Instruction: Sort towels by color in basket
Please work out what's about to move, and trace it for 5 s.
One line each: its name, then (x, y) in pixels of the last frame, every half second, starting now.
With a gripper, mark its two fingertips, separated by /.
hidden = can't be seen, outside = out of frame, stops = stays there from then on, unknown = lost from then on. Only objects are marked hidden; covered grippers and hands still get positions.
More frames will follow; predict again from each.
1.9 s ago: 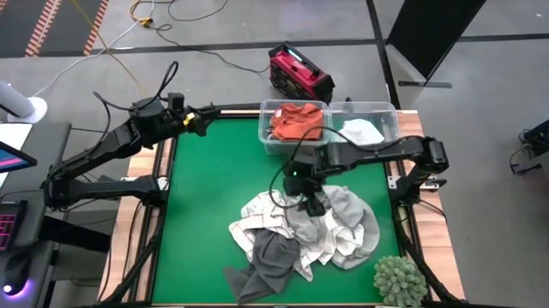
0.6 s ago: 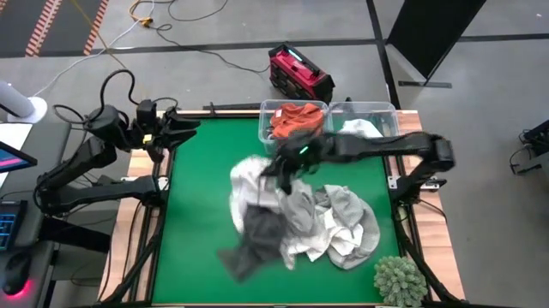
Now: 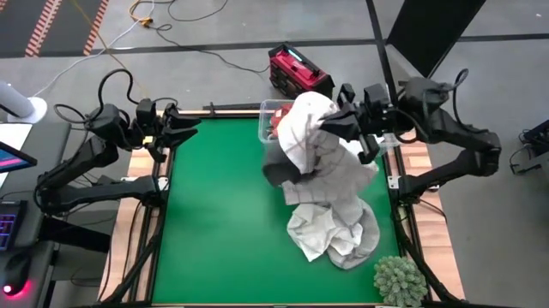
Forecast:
white checkered towel: (316, 150) (287, 163) (289, 159) (291, 157) (314, 158) (355, 112) (413, 92) (390, 78) (369, 66) (398, 71) (374, 117)
dark gray towel: (286, 167) (271, 188) (273, 187) (273, 184) (258, 176) (258, 182) (262, 188) stops
light gray towel: (328, 178) (311, 185) (310, 187) (309, 188) (309, 187) (309, 181) stops
robot's left gripper: (201, 122)/(199, 130) (225, 141)/(223, 149) (256, 159)/(256, 172) (267, 160)/(267, 161) (225, 159)/(225, 159) (222, 164)/(222, 170) (230, 157)/(230, 168) (227, 127)/(230, 134) (227, 129)/(231, 136) (227, 129)/(231, 137) (221, 109)/(225, 119)
robot's right gripper: (318, 122)/(317, 122) (279, 136)/(279, 135) (276, 121)/(276, 121) (283, 126)/(283, 124) (328, 127)/(328, 126) (392, 52)/(392, 51) outside outside outside (410, 7)/(411, 6) (366, 97)/(367, 97)

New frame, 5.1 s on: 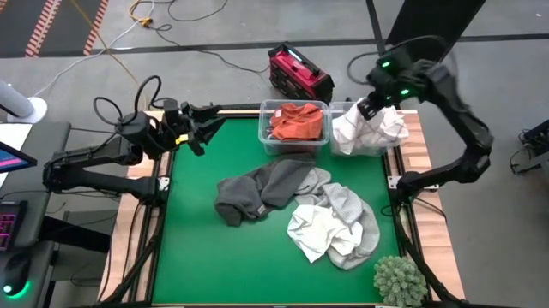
robot's left gripper: (221, 108)/(224, 118) (223, 113)/(226, 123) (229, 115)/(231, 127) (230, 117)/(232, 129) (231, 119)/(232, 131) (230, 121)/(231, 133) (223, 117)/(224, 130) (222, 118)/(223, 131) (223, 119)/(224, 132) (225, 124)/(227, 136) (222, 120)/(227, 130)
robot's right gripper: (365, 103)/(366, 102) (361, 128)/(361, 127) (352, 141)/(358, 139) (364, 118)/(377, 112) (364, 110)/(376, 103) (366, 110)/(371, 106) (366, 115)/(367, 115) (346, 128)/(346, 128) (344, 143)/(346, 142) (346, 130)/(355, 126) (326, 173)/(331, 163)

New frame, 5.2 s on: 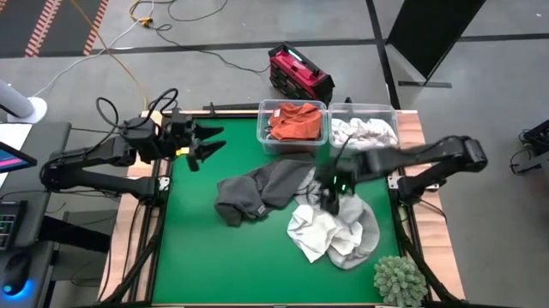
plain white towel: (321, 231) (319, 231) (311, 215) (305, 170) (332, 115) (357, 117) (360, 129) (362, 130) (362, 134) stops
light gray waffle towel: (353, 237) (350, 238) (341, 236) (333, 233) stops
robot's left gripper: (223, 129)/(225, 140) (212, 141)/(210, 153) (209, 141)/(207, 151) (211, 140)/(209, 150) (212, 135)/(212, 145) (212, 127)/(214, 137) stops
robot's right gripper: (317, 202)/(320, 190) (327, 234)/(331, 222) (311, 216)/(311, 214) (308, 170)/(308, 169) (346, 111)/(346, 111) (372, 110)/(373, 109) (365, 127)/(366, 126) (368, 116)/(369, 115) (351, 138)/(352, 137) (353, 135)/(359, 130) (360, 124)/(372, 116)

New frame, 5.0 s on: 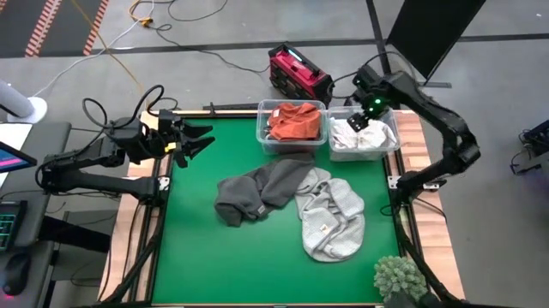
light gray towel: (333, 204) (333, 204) (333, 204) (333, 204) (330, 204) (324, 181) (340, 133) (373, 104) (355, 122) (358, 127) (361, 132)
light gray waffle towel: (333, 233) (333, 233) (333, 233) (333, 233) (332, 233) (326, 230) (319, 227) stops
robot's left gripper: (212, 128)/(214, 138) (214, 136)/(215, 145) (215, 147)/(215, 157) stops
robot's right gripper: (359, 125)/(371, 117) (337, 135)/(348, 127) (318, 195)/(329, 184) (344, 203)/(357, 193) (330, 195)/(336, 190) (319, 178)/(320, 178) (373, 106)/(374, 106) (385, 85)/(386, 85) (375, 104)/(376, 104) (373, 116)/(374, 116) (360, 131)/(361, 131)

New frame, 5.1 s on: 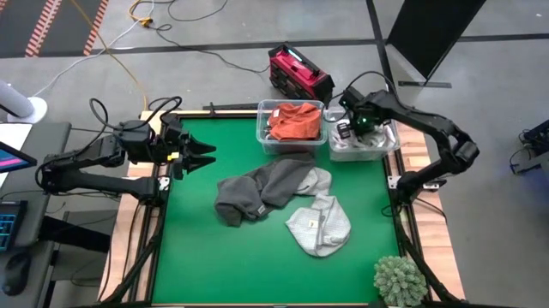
light gray towel: (311, 182) (311, 182) (311, 182) (311, 182) (311, 182) (311, 182) (312, 183) (331, 148) (354, 114) (367, 100) (350, 117)
robot's right gripper: (360, 131)/(360, 131) (351, 143)/(353, 143) (352, 135)/(359, 133) (345, 142)/(357, 138) (318, 182)/(327, 175) (305, 189)/(314, 181) (307, 187)/(307, 186) (329, 143)/(329, 143) (378, 83)/(379, 83) (386, 57)/(387, 57) (365, 89)/(365, 89)

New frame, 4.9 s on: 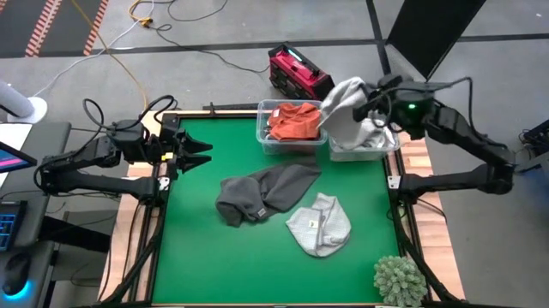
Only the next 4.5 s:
light gray towel: (347, 113) (357, 125) (360, 131) (362, 134) (363, 135) (364, 132) stops
light gray waffle towel: (319, 227) (319, 227) (319, 227) (319, 227) (319, 227) (319, 227) (319, 227) (319, 227) (319, 226) (319, 210)
robot's right gripper: (362, 82)/(363, 81) (389, 112)/(390, 112) (356, 130)/(356, 130) (346, 141)/(347, 141) (343, 140)/(348, 140) (353, 126)/(365, 123) (327, 183)/(335, 173) (320, 207)/(328, 196) (321, 196)/(324, 193) (319, 186)/(319, 186)

